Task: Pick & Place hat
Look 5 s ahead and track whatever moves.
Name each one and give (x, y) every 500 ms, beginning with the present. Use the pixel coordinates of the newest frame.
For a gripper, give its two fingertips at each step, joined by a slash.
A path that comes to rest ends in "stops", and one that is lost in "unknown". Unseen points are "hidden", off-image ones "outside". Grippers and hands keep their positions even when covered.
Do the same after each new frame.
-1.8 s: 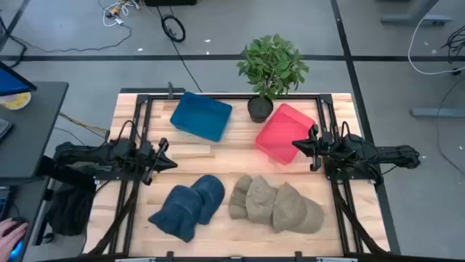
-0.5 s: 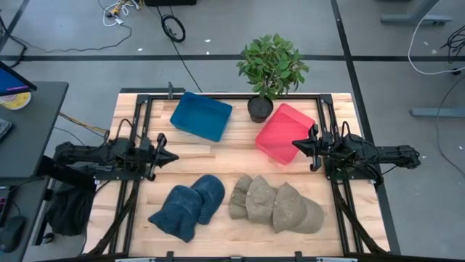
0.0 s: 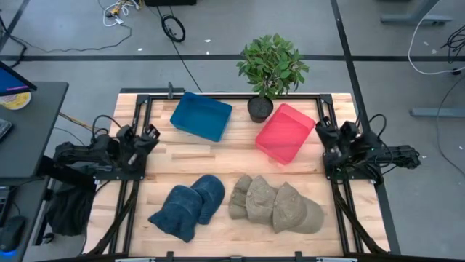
robot's left gripper: (160, 140)/(160, 140) (145, 121)/(145, 121) (147, 111)/(147, 111) (171, 118)/(171, 122) (184, 123)/(184, 132) (190, 141)/(189, 153) (185, 173)/(181, 183) (185, 180)/(181, 187) (184, 182)/(181, 187) (182, 186)/(179, 191) (177, 194)/(177, 194)
robot's right gripper: (315, 128)/(315, 128) (327, 119)/(326, 118) (327, 113)/(326, 113) (314, 119)/(313, 118) (299, 150)/(299, 150) (283, 176)/(283, 176) (280, 184)/(280, 184) (281, 185)/(281, 184) (280, 181)/(280, 180) (279, 176)/(279, 176) (278, 174)/(278, 174)

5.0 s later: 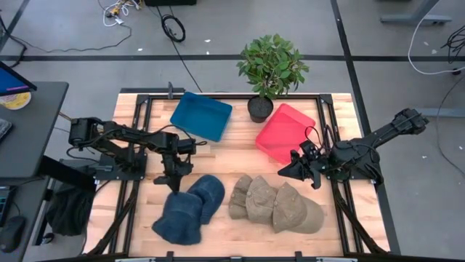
blue denim cap: (179, 219) (178, 221) (198, 215) (249, 179) (247, 161) (245, 142) (243, 124) (246, 124) (250, 124) (257, 129) (264, 136)
robot's left gripper: (177, 194)/(177, 194) (173, 196)/(173, 196) (186, 186)/(185, 186) (217, 163)/(217, 163) (223, 144)/(223, 145) (205, 129)/(205, 129) (203, 126)/(203, 127) (207, 126)/(207, 127) (211, 126)/(211, 127) (215, 124)/(215, 125) (216, 121)/(215, 127)
robot's right gripper: (278, 174)/(278, 174) (279, 173)/(279, 173) (280, 156)/(280, 156) (281, 150)/(276, 145) (292, 144)/(286, 139) (289, 137)/(285, 132) (287, 139)/(281, 134) (282, 141)/(270, 132) (268, 139)/(260, 129) (272, 138)/(269, 135) (273, 139)/(272, 139)

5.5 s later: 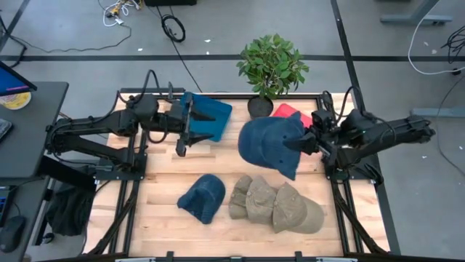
blue denim cap: (272, 143) (287, 150) (286, 145) (289, 137) (289, 132) (288, 129) (289, 130) (288, 132) (287, 132) (286, 133) (284, 134)
robot's left gripper: (216, 120)/(214, 136) (215, 128)/(213, 140) (214, 137)/(211, 149) (214, 141)/(211, 153) stops
robot's right gripper: (285, 144)/(284, 144) (292, 149)/(292, 149) (289, 142)/(289, 142) (287, 132)/(287, 132) (284, 133)/(284, 133) (285, 128)/(285, 128) (286, 133)/(286, 133) (285, 135)/(285, 135) (283, 137)/(283, 137) (281, 138)/(281, 138) (282, 134)/(282, 134)

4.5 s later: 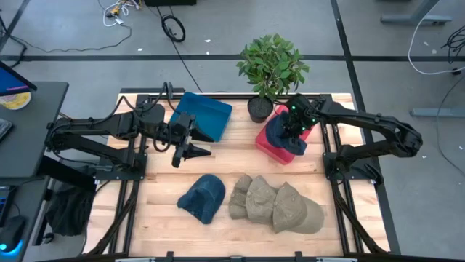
blue denim cap: (286, 133) (284, 134) (283, 136) (284, 134) (286, 131) (288, 127) stops
robot's left gripper: (214, 141)/(211, 153) (214, 141)/(211, 153) (214, 141)/(211, 153) (214, 142)/(211, 153) (214, 142)/(211, 153) (214, 141)/(211, 152) (214, 140)/(212, 151) (214, 138)/(213, 149) (214, 136)/(213, 146) stops
robot's right gripper: (281, 138)/(281, 138) (282, 134)/(282, 134) (283, 130)/(283, 130) (288, 130)/(288, 130) (285, 120)/(285, 120) (287, 116)/(287, 116) (286, 114)/(286, 114) (285, 116)/(285, 115) (283, 113)/(283, 113) (281, 114)/(281, 114) (282, 112)/(282, 109)

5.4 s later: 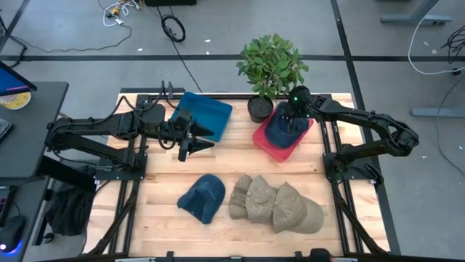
robot's left gripper: (214, 134)/(214, 144) (213, 135)/(214, 145) (211, 139)/(211, 149) (199, 156)/(203, 163) (195, 172)/(201, 176) (200, 194)/(209, 193) (171, 212)/(179, 212) (169, 209)/(177, 209) (174, 203)/(184, 204) (182, 197)/(191, 198) (183, 191)/(191, 194)
robot's right gripper: (283, 116)/(285, 106) (283, 119)/(288, 106) (296, 118)/(303, 109) (293, 138)/(296, 134) (281, 148)/(280, 144) (256, 161)/(255, 156) (255, 173)/(254, 167) (251, 166)/(251, 162) (248, 157)/(248, 154) (247, 152)/(249, 151) (247, 151)/(249, 150)

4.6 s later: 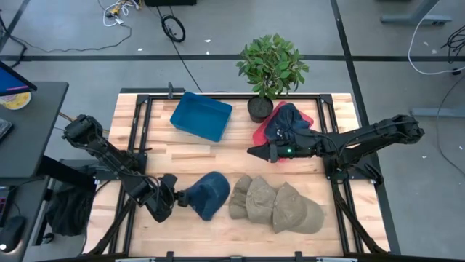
blue denim cap: (207, 196) (208, 194) (210, 192) (211, 188) (208, 178) (205, 162) (201, 146) (200, 138) (201, 135) stops
robot's left gripper: (182, 196)/(191, 198) (183, 191)/(192, 193) (193, 191)/(197, 192) (202, 190)/(202, 190) (201, 173)/(201, 173) (199, 154)/(199, 154) (200, 142)/(200, 142) (200, 135)/(200, 135) (201, 132)/(201, 132) (202, 133)/(202, 133) (206, 136)/(206, 136)
robot's right gripper: (247, 151)/(249, 150) (247, 151)/(249, 150) (248, 155)/(249, 152) (249, 162)/(249, 158) (249, 164)/(249, 160) (249, 161)/(248, 160) (248, 148)/(248, 160) (243, 146)/(241, 161) (227, 141)/(223, 157) (220, 132)/(216, 148) (218, 129)/(216, 143)

